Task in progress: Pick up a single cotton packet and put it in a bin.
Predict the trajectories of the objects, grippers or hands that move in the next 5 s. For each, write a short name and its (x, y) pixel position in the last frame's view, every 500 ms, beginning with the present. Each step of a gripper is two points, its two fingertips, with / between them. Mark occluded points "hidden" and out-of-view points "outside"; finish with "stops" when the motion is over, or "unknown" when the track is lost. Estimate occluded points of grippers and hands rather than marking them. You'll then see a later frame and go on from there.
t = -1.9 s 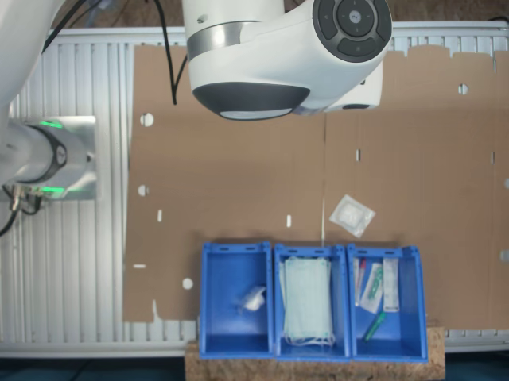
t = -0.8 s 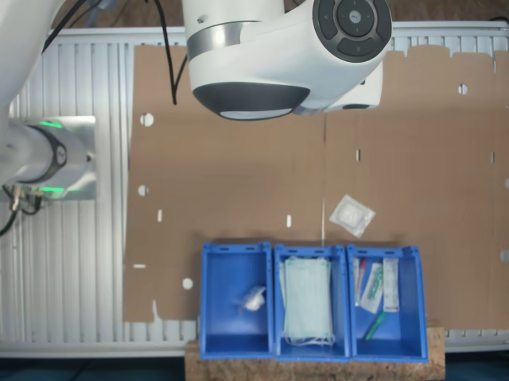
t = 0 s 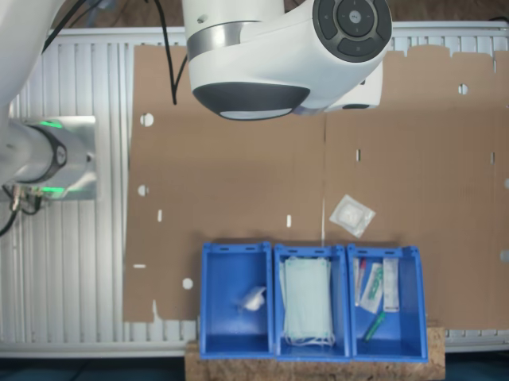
gripper: (308, 110)/(260, 107) (308, 110)/(260, 107) (308, 110)/(260, 107) (308, 110)/(260, 107) (328, 121)/(279, 119) (349, 152)/(302, 149) (369, 168)/(322, 169) (378, 167)/(330, 172) (384, 176)/(338, 183) (391, 183)/(347, 192) (400, 173)/(356, 185)

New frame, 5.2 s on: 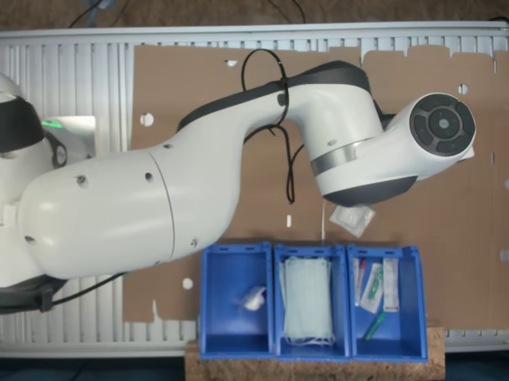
gripper: (404, 166)/(361, 179) (392, 175)/(353, 186) (381, 204)/(344, 212) (378, 204)/(344, 212) (376, 206)/(342, 214) (374, 216)/(340, 223) (372, 222)/(338, 229) (372, 221)/(338, 228) (365, 218)/(333, 225) stops

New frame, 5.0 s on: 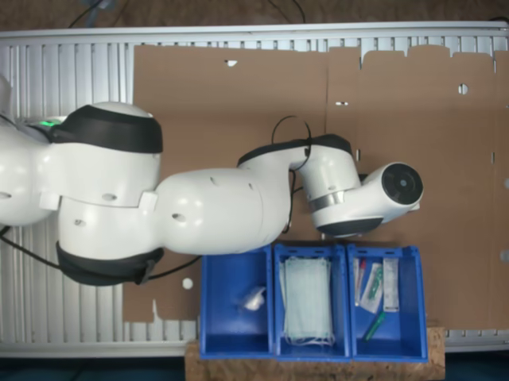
white cotton packet: (352, 216) (352, 216) (352, 216) (352, 216) (352, 216) (352, 216) (350, 210) (346, 199) (340, 191) (323, 208) (294, 256)
gripper: (367, 215)/(334, 222) (367, 214)/(334, 222) (367, 214)/(334, 222) (367, 214)/(334, 222) (359, 216)/(343, 220) (353, 218)/(350, 218) (353, 217)/(350, 218) (342, 202)/(339, 203) (342, 182)/(339, 183) (324, 202)/(320, 203) (296, 253)/(292, 254)

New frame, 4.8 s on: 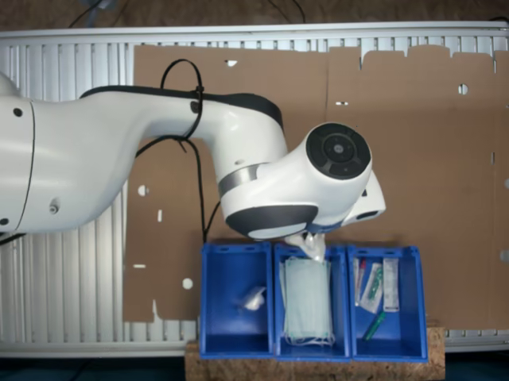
white cotton packet: (308, 243) (274, 275) (254, 294) (251, 300) (248, 305) (246, 308) (248, 303) stops
gripper: (309, 238)/(305, 238) (277, 265)/(273, 265) (257, 282)/(253, 282) (247, 297)/(243, 297) (247, 297)/(243, 297) (247, 297)/(243, 297) (247, 298)/(242, 298) (249, 299)/(239, 299) (264, 300)/(224, 298) stops

